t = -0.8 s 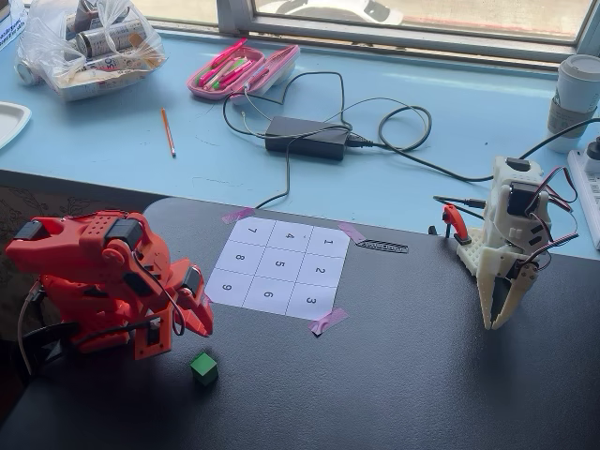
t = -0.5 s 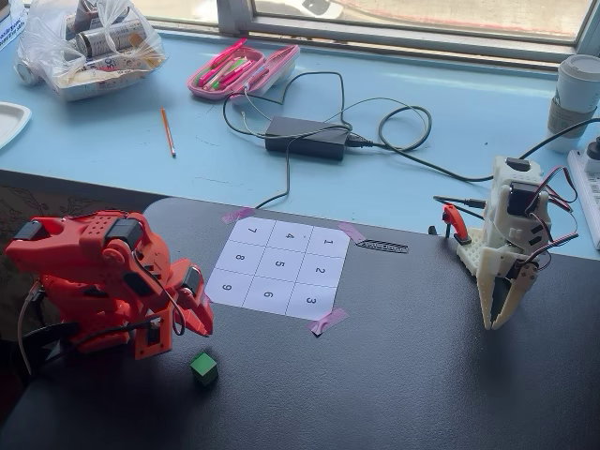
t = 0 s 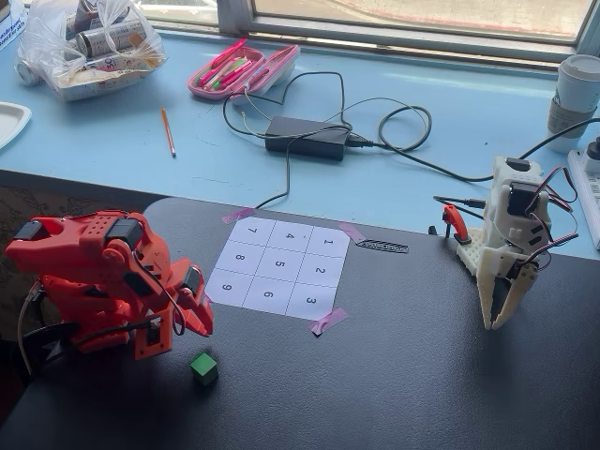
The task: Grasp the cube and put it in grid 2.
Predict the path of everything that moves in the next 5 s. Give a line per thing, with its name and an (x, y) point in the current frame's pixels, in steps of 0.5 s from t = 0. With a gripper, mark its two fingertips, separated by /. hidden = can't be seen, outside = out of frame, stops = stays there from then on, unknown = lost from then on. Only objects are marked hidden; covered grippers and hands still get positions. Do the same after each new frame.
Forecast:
green cube: (204, 368) (204, 368) (204, 368) (204, 368) (204, 368) (202, 367) (201, 361) (239, 323) (275, 290) hidden hidden
left red gripper: (207, 337)/(212, 334) (207, 337)/(212, 334) (199, 336)/(218, 338) (192, 338)/(222, 346) (188, 352)/(220, 365) (188, 362)/(214, 376) (193, 361)/(208, 371) (230, 326)/(249, 330) (277, 278)/(298, 275) (300, 251)/(320, 246) (310, 260)/(330, 255)

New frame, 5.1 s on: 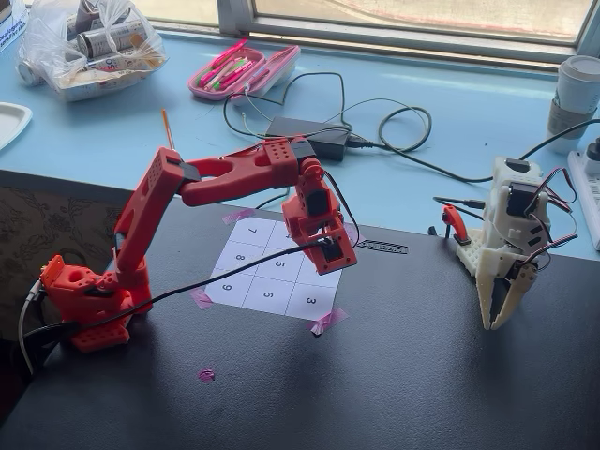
left red gripper: (311, 265)/(331, 261) (310, 267)/(336, 262) (308, 262)/(343, 254) (260, 275)/(298, 268) (211, 287)/(253, 282) (207, 310)/(243, 301) (210, 332)/(241, 320) (208, 334)/(218, 328) (208, 334)/(213, 330) stops

